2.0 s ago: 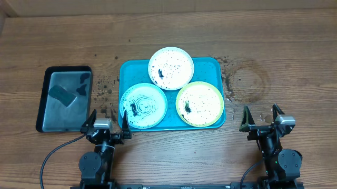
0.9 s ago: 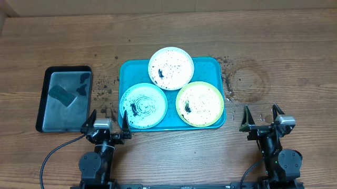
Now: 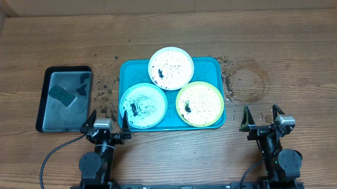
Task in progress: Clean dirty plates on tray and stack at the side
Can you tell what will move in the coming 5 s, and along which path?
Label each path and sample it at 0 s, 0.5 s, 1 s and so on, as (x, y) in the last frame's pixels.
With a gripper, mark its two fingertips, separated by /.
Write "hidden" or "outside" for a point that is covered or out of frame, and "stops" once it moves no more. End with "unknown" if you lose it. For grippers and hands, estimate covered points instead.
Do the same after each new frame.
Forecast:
robot's left gripper: (96, 111)/(124, 111) (96, 111)/(124, 111) (113, 103)/(141, 117) (116, 103)/(144, 119) (109, 88)/(138, 100) (105, 88)/(135, 98) (80, 103)/(112, 98) (73, 114)/(102, 102) (64, 123)/(90, 104) (62, 138)/(84, 112) (63, 130)/(81, 103)

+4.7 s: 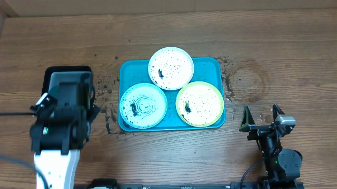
robot's left gripper: (62, 137)/(82, 110) (62, 129)/(80, 101) (56, 124)/(73, 97) (56, 114)/(72, 90) (54, 114)/(70, 89) (47, 103)/(64, 78) (43, 100)/(58, 76) (43, 103)/(59, 82) (50, 103)/(63, 82) (55, 102)/(67, 85) (62, 103)/(70, 92)

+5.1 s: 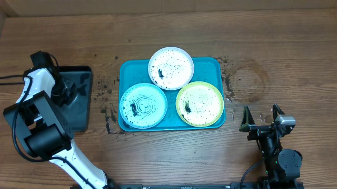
robot's left gripper: (63, 102)/(69, 93) (58, 104)/(71, 87) (60, 96)/(62, 94) (65, 109)/(79, 91) (73, 101)/(75, 99) (56, 102)/(68, 88) (58, 106)/(69, 95) (73, 103)/(76, 99) (56, 106)/(73, 88) (61, 98)/(61, 98) (59, 113)/(78, 97)

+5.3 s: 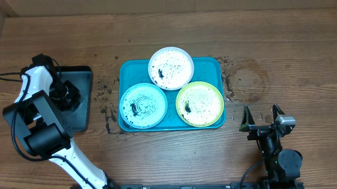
dark green sponge: (68, 102) (69, 103) (68, 104) (65, 98) (70, 91) (78, 84) (82, 79) (72, 83) (58, 96) (86, 92) (114, 87)
robot's left gripper: (70, 109)/(78, 102) (65, 107)/(73, 99) (63, 103)/(71, 96) (61, 97)/(62, 97) (63, 78)/(63, 78) (77, 81)/(77, 81) (83, 76)/(83, 75) (67, 79)/(67, 79) (54, 96)/(54, 96) (59, 95)/(59, 95) (97, 70)/(97, 70)

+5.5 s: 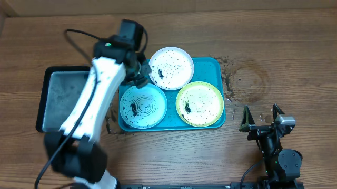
dark green sponge: (141, 82) (147, 98) (150, 104) stops
robot's left gripper: (138, 76)/(139, 76) (143, 97)/(144, 97) (142, 103)/(154, 101) (128, 77)/(141, 73) (118, 75)/(144, 67) (120, 76)/(146, 68) (123, 82)/(149, 73) (122, 90)/(149, 81) (126, 85)/(146, 78) (124, 82)/(150, 73) (134, 86)/(156, 80)
robot's right gripper: (246, 106)/(273, 105) (246, 106)/(273, 105) (246, 106)/(273, 105) (247, 106)/(274, 105) (261, 112)/(292, 100) (267, 96)/(309, 86) (229, 77)/(256, 60) (227, 80)/(250, 74) (223, 80)/(244, 74) (222, 75)/(243, 78) (220, 59)/(241, 59)

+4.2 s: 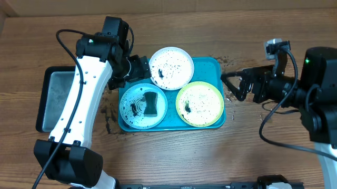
dark green sponge: (151, 103) (151, 103) (151, 103) (151, 103) (151, 104) (151, 106) (146, 108) (127, 107) (130, 105) (134, 103) (144, 107)
robot's left gripper: (125, 84)/(149, 75) (127, 81)/(149, 73) (139, 92)/(158, 87) (146, 99)/(158, 96) (144, 101)/(156, 98) (146, 104)/(157, 102) (147, 106)/(147, 106) (123, 104)/(123, 104) (133, 97)/(133, 97) (134, 97)/(135, 97) (147, 98)/(147, 98)
robot's right gripper: (222, 76)/(242, 72) (220, 70)/(241, 72) (219, 61)/(239, 63) (216, 64)/(236, 68) (216, 64)/(236, 69) (216, 66)/(236, 71) (215, 67)/(236, 71) (172, 88)/(193, 84) (160, 93)/(172, 90) (161, 102)/(168, 100) (165, 100)/(167, 99)

